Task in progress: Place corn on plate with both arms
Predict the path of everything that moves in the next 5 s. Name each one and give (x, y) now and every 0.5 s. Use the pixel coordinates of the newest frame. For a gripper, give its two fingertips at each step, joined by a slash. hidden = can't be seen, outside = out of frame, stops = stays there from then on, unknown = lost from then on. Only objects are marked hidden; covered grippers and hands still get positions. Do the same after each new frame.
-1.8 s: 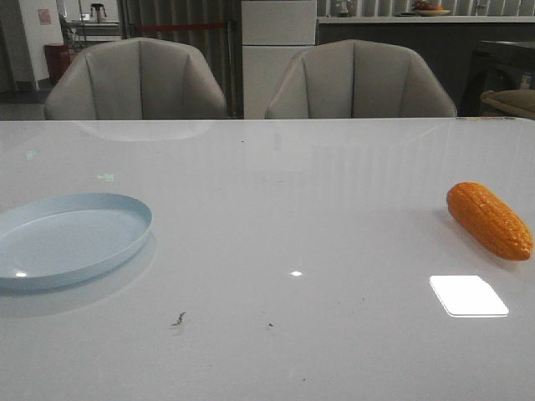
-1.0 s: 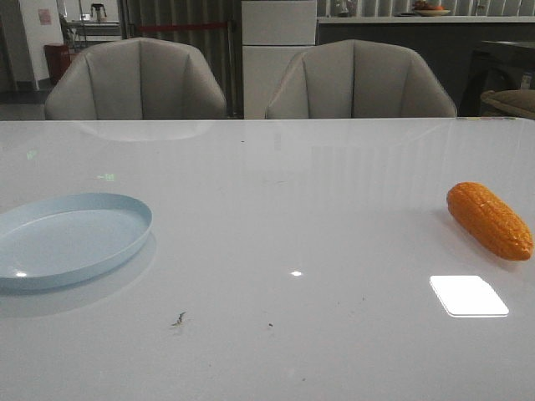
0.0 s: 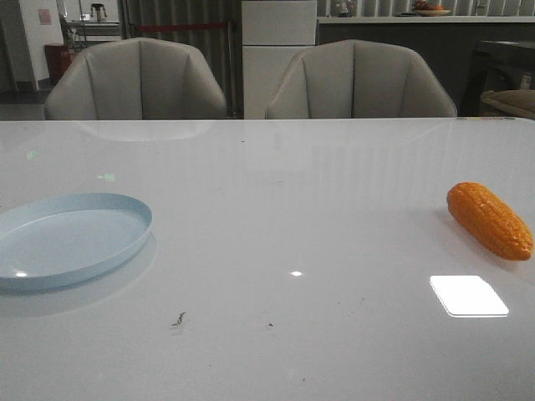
light blue plate: (61, 241) (61, 241) (61, 241) (61, 241) (61, 241) (61, 241) (61, 241) (66, 239) (92, 184) (176, 121) (221, 152)
robot's left gripper: outside outside outside outside outside outside/(1, 225) outside/(5, 249) outside (6, 171)/(18, 170) (98, 103)/(108, 99) (195, 106)/(204, 102)

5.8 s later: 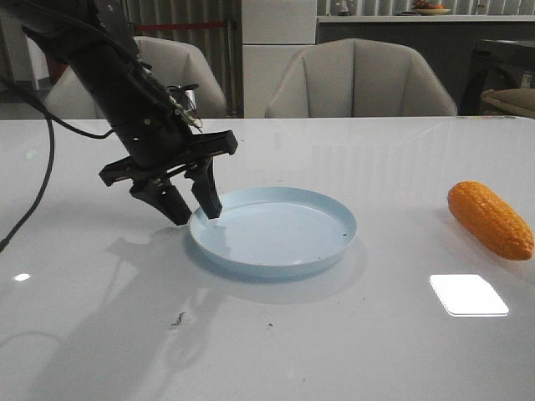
orange corn cob: (490, 221) (490, 221) (490, 221) (490, 221) (492, 221) (488, 214) (453, 189) (345, 188) (284, 202) (285, 222) (284, 222)
robot's left gripper: (193, 229)/(221, 222) (141, 86)/(177, 83) outside outside outside stops
robot's right gripper: outside outside outside (458, 168)/(513, 167) (451, 213)/(504, 212) (454, 209)/(494, 209) (417, 144)/(454, 142) (278, 111)/(314, 107) (243, 207)/(277, 197) (238, 213)/(282, 200) outside

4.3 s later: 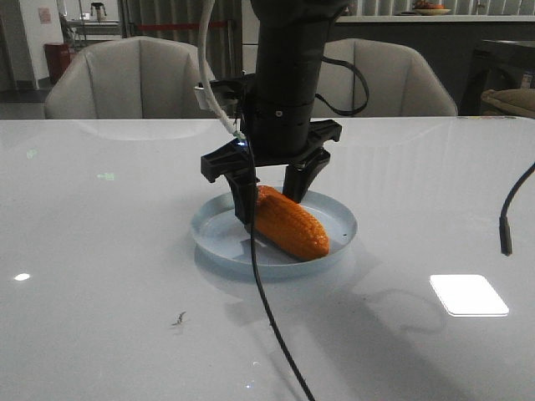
robot's right gripper: (240, 219)/(281, 207) (240, 122)/(288, 115) outside outside outside outside stops

